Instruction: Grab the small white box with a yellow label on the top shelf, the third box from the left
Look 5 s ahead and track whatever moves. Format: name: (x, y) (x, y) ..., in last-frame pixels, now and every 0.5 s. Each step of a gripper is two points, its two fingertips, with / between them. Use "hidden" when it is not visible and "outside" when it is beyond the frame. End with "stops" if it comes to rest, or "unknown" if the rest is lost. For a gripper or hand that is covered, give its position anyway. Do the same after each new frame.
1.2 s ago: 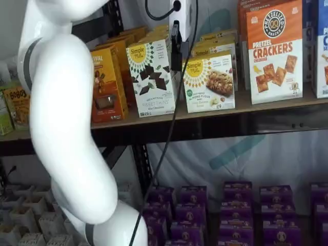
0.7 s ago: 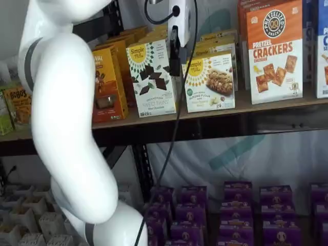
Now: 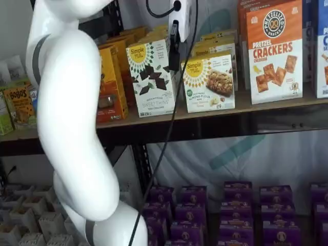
gripper: (174, 69)/(180, 58) (178, 70)/(184, 54) (188, 75)/(194, 61) (194, 76)/(198, 64) (197, 79)/(201, 65) (198, 82)/(201, 70) (198, 83)/(201, 72) (199, 83)/(201, 72) (198, 83)/(201, 74) stops

